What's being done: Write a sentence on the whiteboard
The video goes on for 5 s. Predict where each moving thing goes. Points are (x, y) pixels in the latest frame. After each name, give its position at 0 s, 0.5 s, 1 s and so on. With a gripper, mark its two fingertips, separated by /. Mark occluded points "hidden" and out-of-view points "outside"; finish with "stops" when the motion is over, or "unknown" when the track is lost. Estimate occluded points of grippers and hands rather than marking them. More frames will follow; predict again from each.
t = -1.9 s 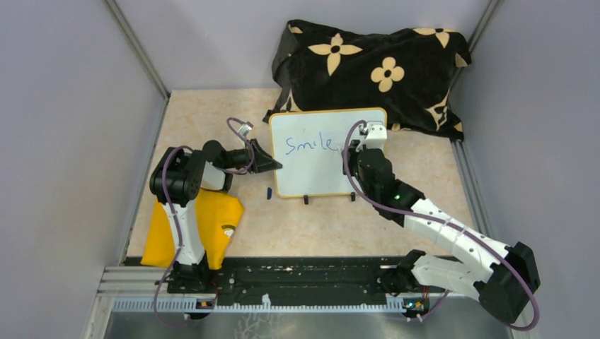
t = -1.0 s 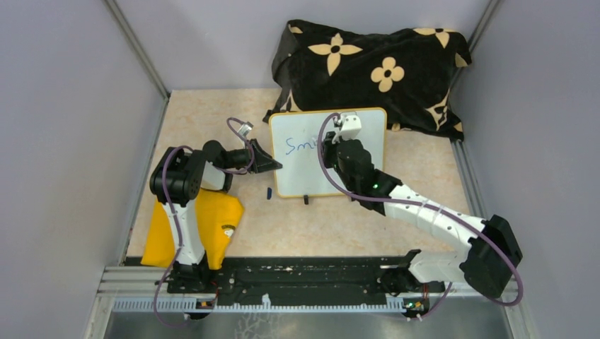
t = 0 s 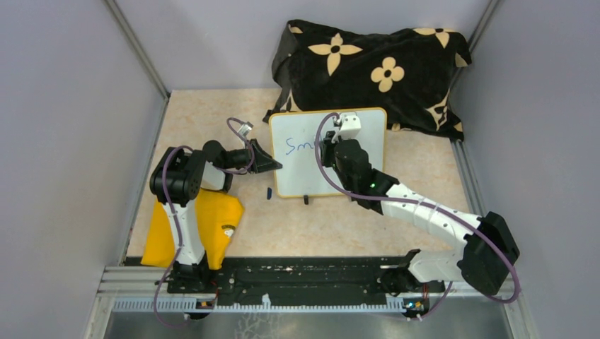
whiteboard marker: (322, 142) (322, 143) (331, 145) (350, 156) (353, 160) (350, 160) (347, 157) (345, 155) (342, 153) (326, 153) (317, 163)
robot's right gripper: (321, 142)/(323, 142) (321, 144)/(324, 143) (326, 144)/(329, 144) (352, 157)/(355, 157) (355, 160)/(358, 160) (348, 157)/(351, 157) (347, 156)/(349, 156) (344, 157)/(346, 156) (341, 149)/(344, 149) (330, 149)/(333, 148) (313, 155)/(316, 154)

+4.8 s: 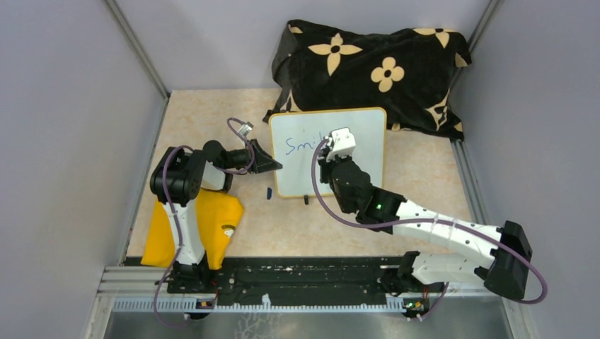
whiteboard marker: (322, 160) (311, 166) (307, 176) (307, 176) (307, 175) (306, 176) (305, 177) (304, 179) stops
robot's right gripper: (320, 152)/(323, 152) (308, 161)/(311, 160) (306, 173)/(308, 173) (307, 174)/(310, 173) (304, 172)/(307, 171) (301, 174)/(303, 173) (303, 181)/(305, 180) stops

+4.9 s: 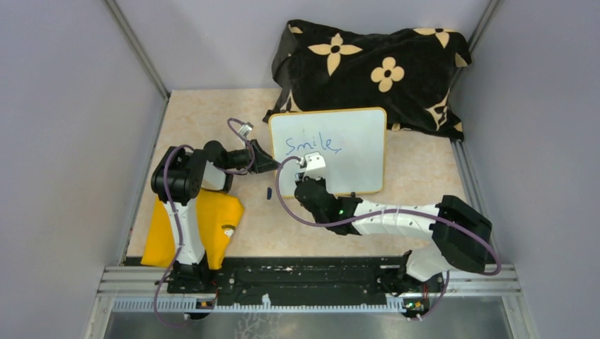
whiteboard marker: (300, 180) (302, 182) (301, 185) (301, 185) (311, 174) (311, 173) (312, 174) (313, 179) stops
robot's right gripper: (303, 183)/(305, 182) (306, 186)/(309, 186) (303, 189)/(306, 188) (301, 186)/(304, 186) (310, 173)/(312, 173) (311, 173)/(313, 173) (312, 177)/(314, 176) (312, 181)/(314, 180) (314, 186)/(317, 185) (316, 183)/(319, 183) (309, 181)/(312, 180)

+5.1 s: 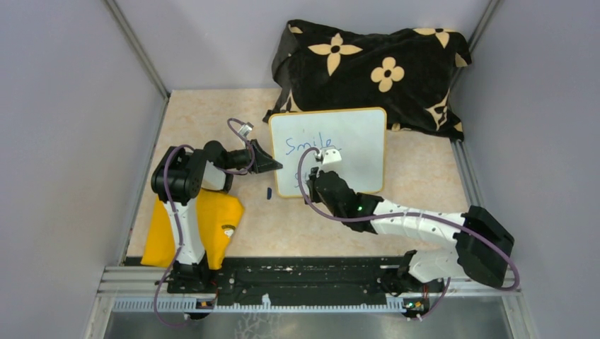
whiteboard marker: (310, 181) (311, 180) (315, 180) (320, 180) stops
robot's right gripper: (309, 181)/(311, 180) (310, 180)/(312, 180) (313, 179)/(315, 178) (319, 179)/(322, 179) stops

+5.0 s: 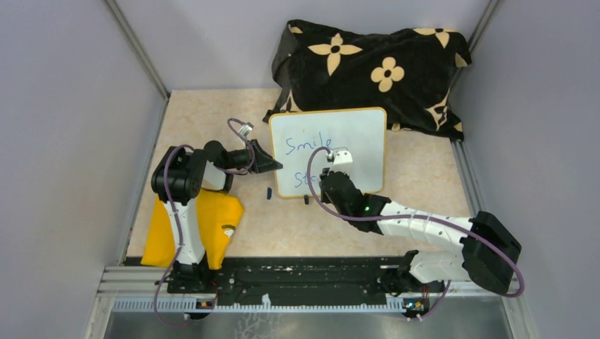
whiteboard marker: (322, 183) (322, 182) (322, 181) (326, 182) (327, 180) (329, 181) (331, 183) (333, 184) (335, 181) stops
robot's right gripper: (322, 182)/(325, 181) (322, 180)/(325, 180) (322, 180)/(325, 180) (326, 182)/(329, 182) (327, 179)/(330, 178) (326, 178)/(329, 178) (327, 179)/(330, 179) (332, 183)/(334, 183) (333, 175)/(336, 175) stops

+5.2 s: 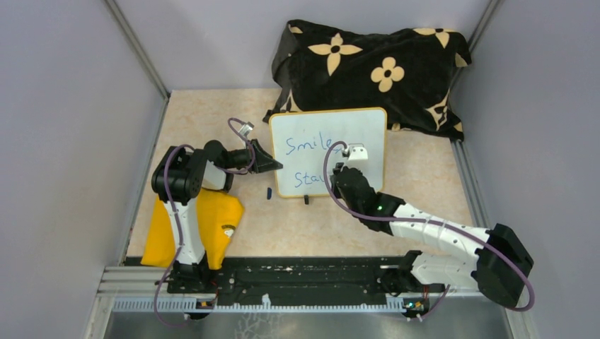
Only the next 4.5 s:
whiteboard marker: (334, 178) (330, 183) (327, 188) (332, 187) (347, 183) (342, 174) (337, 171) (338, 173) (340, 181) (341, 184)
robot's right gripper: (333, 176)/(335, 176) (331, 183)/(333, 183) (324, 188)/(326, 188) (330, 185)/(333, 185) (348, 179)/(351, 179) (343, 173)/(345, 172) (338, 172)/(341, 172) (338, 174)/(341, 174) (338, 182)/(341, 181) (340, 180)/(342, 180)

